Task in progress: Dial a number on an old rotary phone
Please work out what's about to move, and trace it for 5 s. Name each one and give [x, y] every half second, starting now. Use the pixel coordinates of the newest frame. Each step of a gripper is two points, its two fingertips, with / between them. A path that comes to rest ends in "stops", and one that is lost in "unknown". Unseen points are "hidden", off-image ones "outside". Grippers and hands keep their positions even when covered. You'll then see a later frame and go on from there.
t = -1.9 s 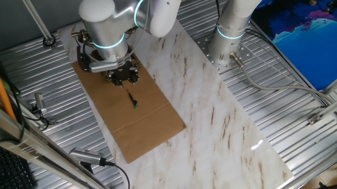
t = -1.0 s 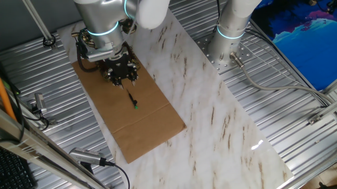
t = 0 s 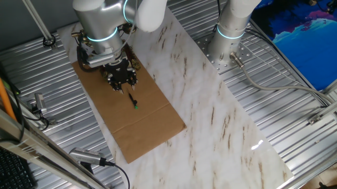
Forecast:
gripper: [132, 90]/[124, 93] [132, 91]/[123, 94] [132, 92]/[124, 95] [134, 95]/[125, 97] [134, 97]/[126, 100] [133, 98]/[125, 100] [133, 97]/[125, 100] stops

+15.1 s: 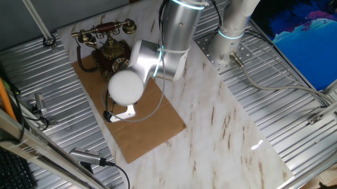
black pen with green end: hidden hidden hidden hidden [127, 93] [126, 90] [125, 89] [126, 88] [125, 88] [125, 88] [126, 84]
gripper: [127, 97]/[123, 99] [128, 97]/[124, 98] [128, 97]/[124, 98] [127, 96]/[125, 97] [125, 92]/[124, 92] [125, 87]/[124, 88] [125, 86]/[123, 86] [125, 85]/[124, 86] [125, 85]/[124, 86] [125, 86]/[123, 86] [126, 82]/[124, 83]

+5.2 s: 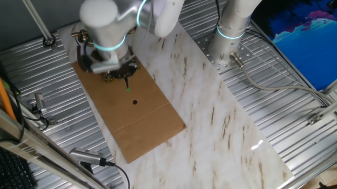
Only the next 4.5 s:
black pen with green end: [126, 81] [125, 76] [123, 71] [121, 70] [120, 68] [120, 67] [121, 66] [123, 66] stops
gripper: [127, 76]/[125, 77] [127, 68]/[125, 69] [124, 69]/[122, 69] [122, 68]/[120, 69] [121, 67]/[119, 67] [120, 66]/[118, 66] [120, 65]/[118, 65] [122, 65]/[121, 65] [124, 65]/[122, 65] [125, 66]/[123, 66]

